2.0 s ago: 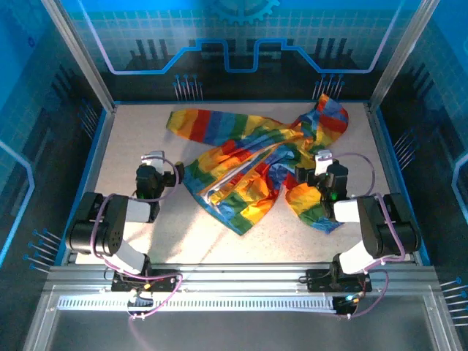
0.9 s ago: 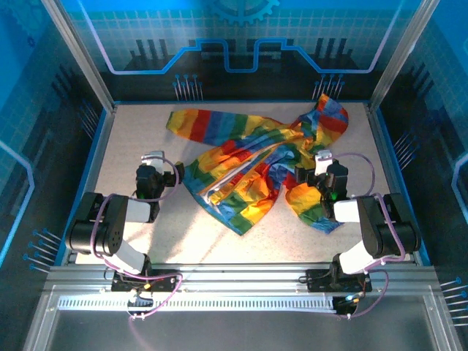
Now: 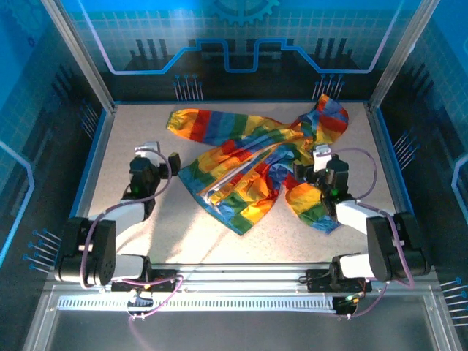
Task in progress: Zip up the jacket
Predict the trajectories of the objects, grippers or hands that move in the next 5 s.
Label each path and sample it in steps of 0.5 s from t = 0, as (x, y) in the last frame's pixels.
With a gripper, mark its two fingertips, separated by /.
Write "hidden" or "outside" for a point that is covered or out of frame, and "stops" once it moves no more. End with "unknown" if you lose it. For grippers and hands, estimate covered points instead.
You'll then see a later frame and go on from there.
rainbow striped hooded jacket: (259, 163) (259, 163) (257, 163) (249, 165) (241, 166) (241, 167) (238, 170) (234, 171) stops
robot's left gripper: (150, 155)/(173, 154) (200, 142)/(212, 143) (215, 169)/(224, 169) (209, 190)/(218, 190) (225, 186)/(236, 187) (231, 144)/(239, 143) (219, 156)/(224, 153) (197, 157)/(202, 154) (182, 143)/(191, 137) (182, 215)/(188, 213) (188, 236)/(200, 232)
robot's right gripper: (298, 161)/(323, 155) (294, 159)/(311, 160) (284, 176)/(291, 177) (276, 160)/(280, 160) (256, 152)/(262, 152) (274, 154)/(280, 154) (292, 162)/(297, 163) (288, 149)/(294, 150) (280, 139)/(287, 139) (248, 196)/(254, 194) (254, 211)/(260, 209)

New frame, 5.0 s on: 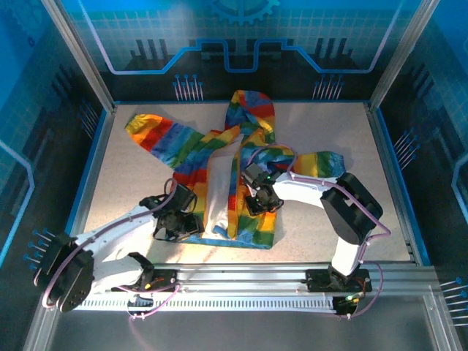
robot's left gripper: (188, 236)/(200, 232) (202, 230)/(202, 230) (215, 220)/(215, 220) (219, 220)/(219, 219) (223, 216)/(223, 216) (220, 216)/(220, 216) (207, 207)/(214, 203) (209, 213)/(217, 206) (213, 214)/(216, 210) (215, 211)/(215, 211) (216, 213)/(216, 213)
robot's right gripper: (254, 211)/(260, 209) (264, 203)/(270, 201) (261, 193)/(270, 190) (228, 200)/(237, 201) (218, 205)/(227, 208) (221, 208)/(221, 208) (218, 198)/(219, 198) (219, 199)/(219, 199) (218, 199)/(219, 199) (221, 198)/(228, 201) (225, 203)/(234, 207)

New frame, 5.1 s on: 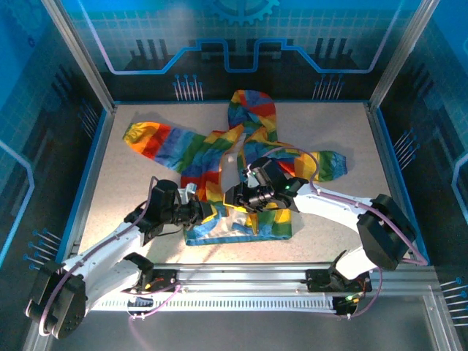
robot's left gripper: (216, 213)/(216, 213) (216, 212)/(216, 212) (211, 215)/(215, 210) (209, 211)/(213, 207) (214, 215)/(218, 209) (219, 208)/(221, 203) (219, 206)/(219, 206) stops
robot's right gripper: (225, 202)/(233, 206) (220, 204)/(230, 209) (225, 209)/(225, 209) (222, 203)/(223, 203) stops

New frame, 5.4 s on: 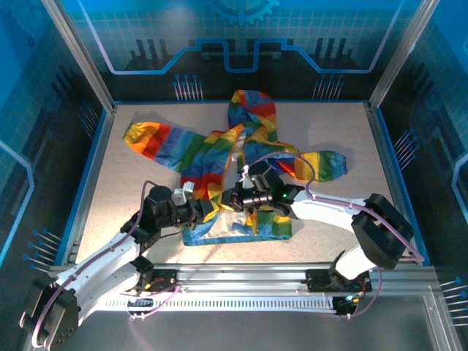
robot's left gripper: (218, 209)/(219, 208) (218, 210)/(219, 208) (218, 209)/(218, 209) (218, 206)/(218, 206) (219, 209)/(219, 209) (223, 210)/(224, 210) (221, 209)/(221, 209) (216, 211)/(216, 211) (203, 212)/(204, 212) (196, 218)/(196, 218) (197, 221)/(197, 221)
robot's right gripper: (219, 203)/(219, 203) (218, 202)/(218, 202) (218, 202)/(219, 202) (244, 195)/(251, 198) (266, 220)/(274, 221) (253, 225)/(262, 226) (247, 222)/(251, 222) (261, 201)/(262, 201) (245, 209)/(246, 209) (227, 220)/(236, 217) (227, 229)/(237, 229)

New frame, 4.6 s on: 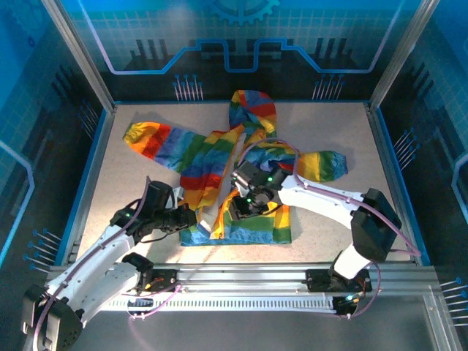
robot's left gripper: (197, 220)/(197, 220) (197, 221)/(197, 221) (197, 222)/(197, 221) (206, 209)/(207, 208) (215, 181)/(215, 181) (219, 175)/(219, 175) (224, 176)/(224, 176) (222, 179)/(222, 179) (223, 176)/(223, 177) stops
robot's right gripper: (234, 217)/(243, 215) (225, 232)/(234, 231) (223, 236)/(229, 235) (228, 213)/(229, 213) (243, 191)/(244, 191) (239, 188)/(240, 188) (237, 188)/(237, 187) (235, 183)/(235, 183) stops

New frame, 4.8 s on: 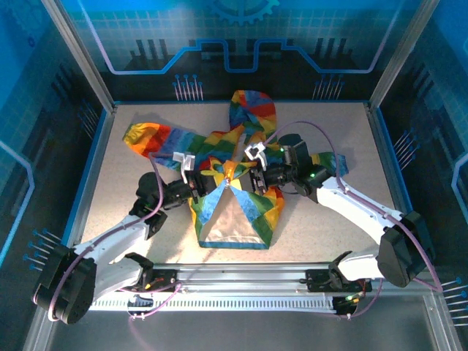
robot's left gripper: (223, 175)/(223, 175) (223, 176)/(223, 176) (223, 176)/(223, 176) (223, 181)/(223, 181) (222, 185)/(222, 185) (221, 191)/(222, 191) (219, 194)/(219, 194) (213, 196)/(214, 196) (207, 206)/(207, 206) (204, 210)/(204, 210) (202, 211)/(202, 211)
robot's right gripper: (233, 183)/(233, 182) (232, 181)/(233, 181) (232, 180)/(232, 180) (232, 180)/(232, 180) (232, 183)/(232, 183) (232, 188)/(232, 188) (238, 192)/(241, 189) (233, 202)/(237, 192) (221, 213)/(224, 202) (212, 218)/(215, 209) (209, 215)/(210, 212)

